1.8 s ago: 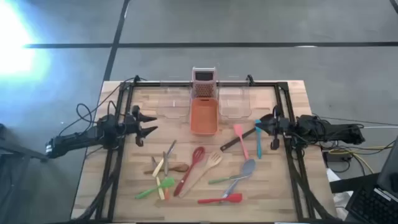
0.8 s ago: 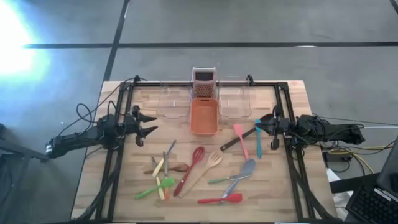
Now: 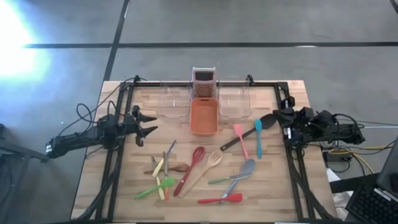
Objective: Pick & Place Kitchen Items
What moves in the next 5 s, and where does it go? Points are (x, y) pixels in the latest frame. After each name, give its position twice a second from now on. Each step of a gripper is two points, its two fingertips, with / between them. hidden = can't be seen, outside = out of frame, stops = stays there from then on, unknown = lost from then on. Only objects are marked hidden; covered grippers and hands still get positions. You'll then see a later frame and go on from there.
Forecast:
robot's right gripper: (272, 112)/(272, 112) (243, 113)/(243, 113) (250, 128)/(250, 128) (254, 136)/(254, 136) (258, 139)/(262, 138) (257, 138)/(264, 136) (253, 138)/(259, 137) (256, 135)/(262, 134) (257, 135)/(260, 134) (256, 134)/(256, 134) (259, 127)/(259, 127)

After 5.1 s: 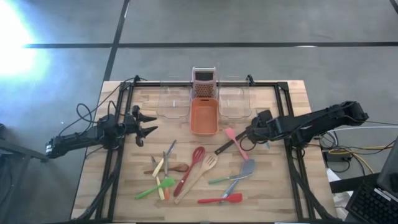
small blue spatula: (263, 130) (257, 102) (244, 89) (238, 90) (234, 91) (232, 95) (232, 99) (232, 102) (231, 103) stops
robot's right gripper: (259, 123)/(260, 123) (253, 96)/(254, 96) (240, 87)/(240, 87) (235, 90)/(235, 90) (230, 91)/(231, 91) (228, 96)/(229, 96) (231, 100)/(231, 100) (230, 102)/(231, 102) (230, 102)/(231, 101) (229, 99)/(232, 97) (231, 97)/(234, 94)

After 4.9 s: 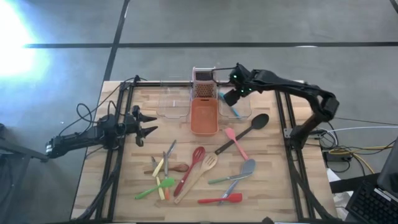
green-handled knife: (230, 179) (230, 179) (230, 179) (230, 179) (230, 179) (231, 178) (233, 178) (235, 177) (229, 162) (214, 133) (201, 111)
robot's right gripper: (231, 96)/(235, 94) (228, 121)/(229, 117) (227, 159)/(227, 156) (229, 175)/(230, 169) (228, 181)/(230, 173) (227, 183)/(227, 176) (228, 182)/(228, 176) (232, 176)/(232, 175) (225, 160)/(225, 159) (210, 132)/(211, 131) (196, 107)/(196, 106)

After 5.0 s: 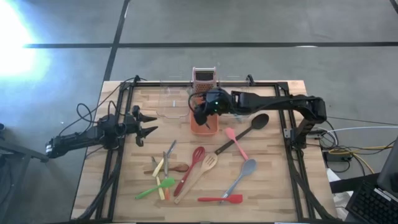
robot's right gripper: (196, 107)/(196, 106) (198, 108)/(199, 108) (204, 111)/(205, 110) (203, 110)/(203, 110) (202, 116)/(203, 115) (202, 116)/(204, 114) (200, 112)/(203, 110) (200, 143)/(200, 142) (204, 145)/(204, 145) (202, 136)/(202, 136) (199, 136)/(199, 136)

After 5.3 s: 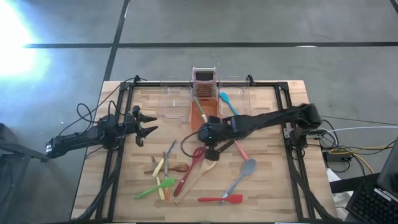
robot's left gripper: (158, 120)/(159, 128) (157, 119)/(158, 125) (156, 115)/(157, 122) (160, 116)/(160, 124) (171, 129)/(172, 136) (177, 138)/(180, 145) (187, 152)/(190, 158) (189, 156)/(193, 161) stops
robot's right gripper: (204, 141)/(204, 141) (231, 141)/(231, 141) (254, 140)/(254, 140) (263, 124)/(263, 124) stops

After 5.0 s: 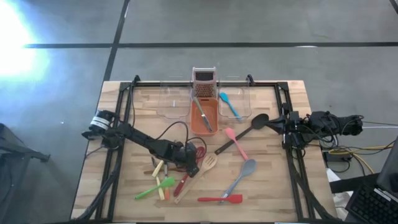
red slotted spoon: (190, 169) (190, 166) (191, 163) (195, 161) (195, 142) (185, 101) (178, 80) (177, 85) (176, 90) (176, 93) (177, 94)
robot's left gripper: (192, 158)/(195, 163) (193, 159)/(194, 161) (197, 161)/(198, 162) (203, 161)/(204, 162) (205, 140)/(206, 142) (187, 85)/(188, 86) (179, 69)/(180, 69) (182, 79)/(183, 79) (178, 83)/(180, 84) (178, 88)/(179, 88) (179, 89)/(180, 90)

